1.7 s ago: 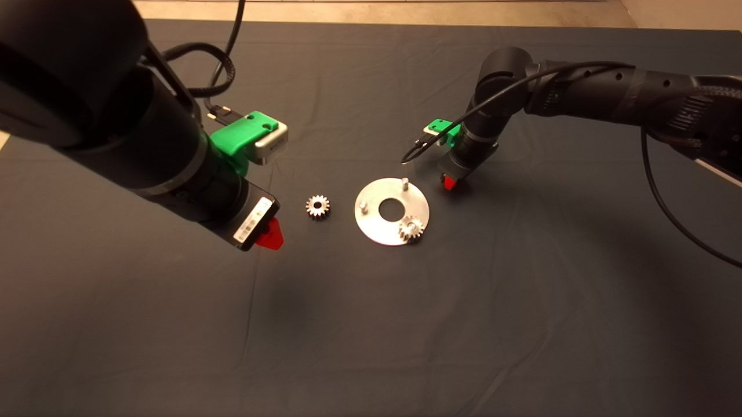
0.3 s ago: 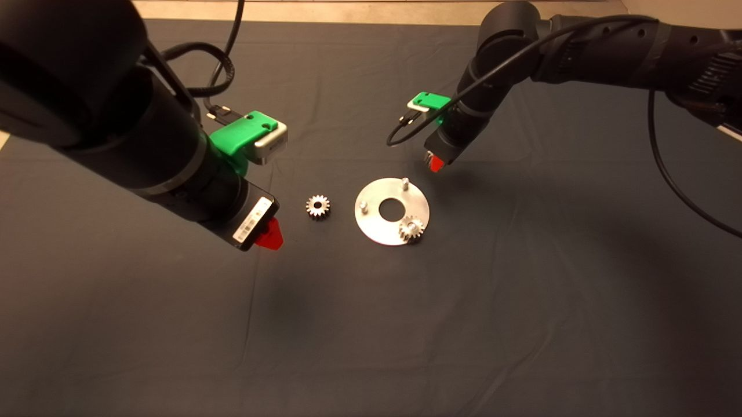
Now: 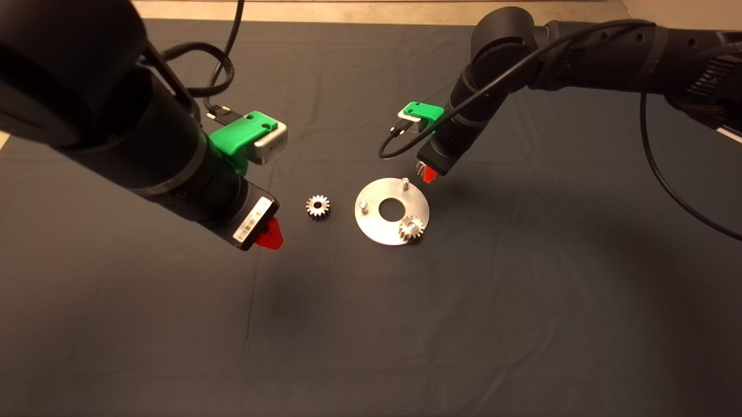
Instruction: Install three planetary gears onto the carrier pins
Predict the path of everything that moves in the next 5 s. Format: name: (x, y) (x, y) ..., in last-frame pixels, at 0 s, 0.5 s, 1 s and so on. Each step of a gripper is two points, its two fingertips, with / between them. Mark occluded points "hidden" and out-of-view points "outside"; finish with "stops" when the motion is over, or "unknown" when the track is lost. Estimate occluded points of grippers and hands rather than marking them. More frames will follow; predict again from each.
small silver gear: (427, 169) (417, 170) (408, 170) (407, 172) (407, 176) (407, 183) (405, 181) (404, 178) stops
robot's right gripper: (428, 177)/(438, 167) (420, 179)/(430, 169) (406, 180)/(415, 169) (408, 180)/(417, 170) (408, 185)/(418, 175) (408, 191)/(417, 181) (407, 188)/(416, 177) (403, 188)/(413, 177) (404, 181)/(413, 170) stops

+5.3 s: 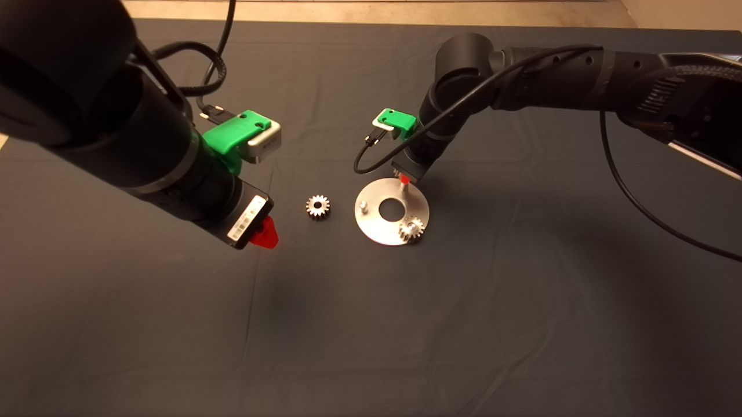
robot's right gripper: (405, 178)/(414, 167) (408, 184)/(417, 173) (408, 184)/(417, 173) (407, 186)/(416, 175) (407, 187)/(416, 176) (406, 191)/(415, 180) stops

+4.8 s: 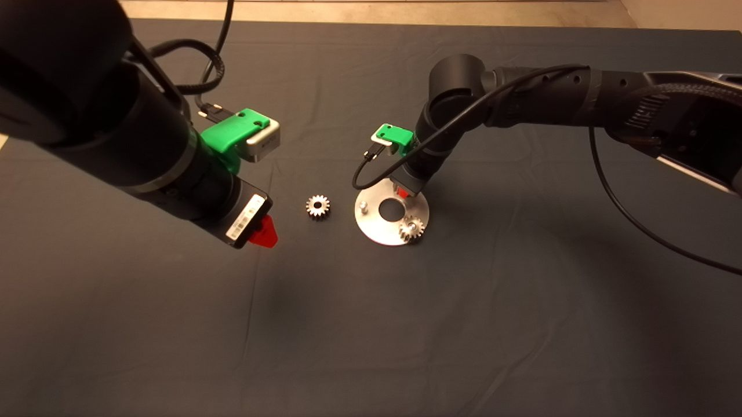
robot's left gripper: (218, 212)/(269, 238) (218, 212)/(269, 238) (217, 211)/(269, 237) (218, 211)/(269, 237) (239, 213)/(287, 245) (280, 206)/(321, 245) (293, 194)/(331, 227) (304, 214)/(336, 245) (302, 198)/(330, 228) (295, 178)/(320, 208) (294, 178)/(318, 207)
robot's right gripper: (403, 193)/(415, 179) (396, 194)/(411, 175) (408, 184)/(425, 163) (430, 193)/(447, 171) (481, 197)/(497, 172) (528, 241)/(538, 210) (553, 237)/(564, 207) (570, 234)/(583, 204) stops

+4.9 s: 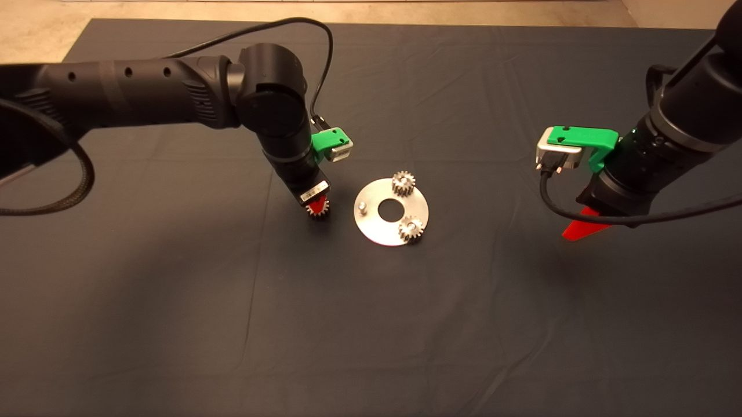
robot's left gripper: (294, 178)/(318, 207) (300, 183)/(323, 212) (304, 185)/(328, 213) (306, 185)/(329, 214) (307, 186)/(330, 215) (311, 194)/(334, 222) (312, 195)/(335, 223) (312, 194)/(335, 223) (311, 189)/(333, 217) (308, 191)/(331, 219) (308, 195)/(330, 223)
robot's right gripper: (569, 235)/(581, 205) (565, 237)/(576, 207) (562, 237)/(573, 207) (561, 238)/(572, 207) (560, 238)/(571, 207) (560, 237)/(571, 207) (560, 237)/(571, 207) (552, 238)/(562, 207) (546, 237)/(556, 206) stops

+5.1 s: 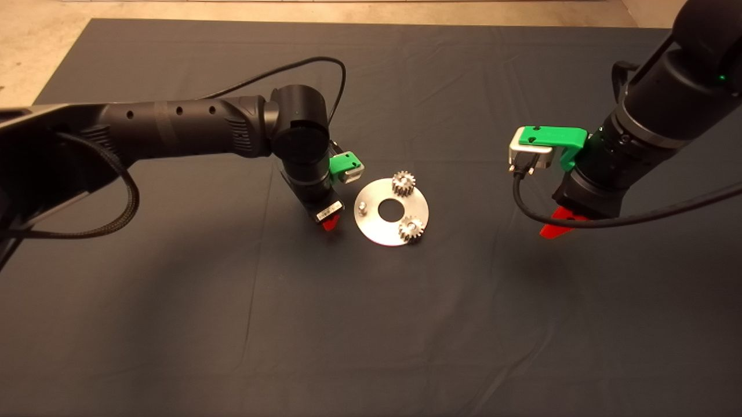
robot's left gripper: (308, 197)/(330, 225) (307, 199)/(329, 226) (306, 199)/(327, 223) (307, 200)/(324, 220) (308, 201)/(324, 219) (309, 202)/(322, 217) (310, 203)/(322, 216) (311, 203)/(322, 215) (321, 202)/(331, 215) (332, 185)/(343, 198) (336, 178)/(346, 191)

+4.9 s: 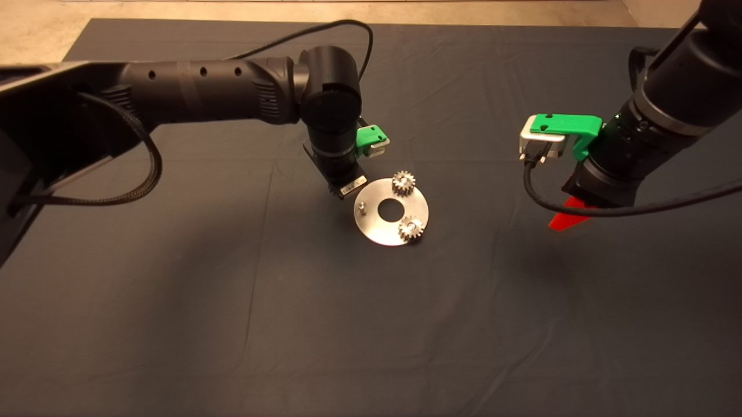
small silver gear: (342, 186) (349, 178) (365, 185) (373, 192) (375, 198) (376, 206) (373, 207) (369, 205) (366, 204) stops
robot's left gripper: (335, 180)/(345, 193) (342, 172)/(353, 186) (360, 178)/(370, 192) (368, 184)/(378, 199) (371, 191)/(382, 206) (372, 197)/(382, 212) (370, 199)/(380, 214) (365, 195)/(375, 210) (362, 194)/(371, 209) stops
robot's right gripper: (556, 225)/(567, 194) (556, 226)/(567, 194) (556, 226)/(567, 195) (556, 225)/(567, 194) (557, 221)/(568, 190) (558, 217)/(570, 186) (562, 215)/(574, 182) (563, 216)/(575, 183) stops

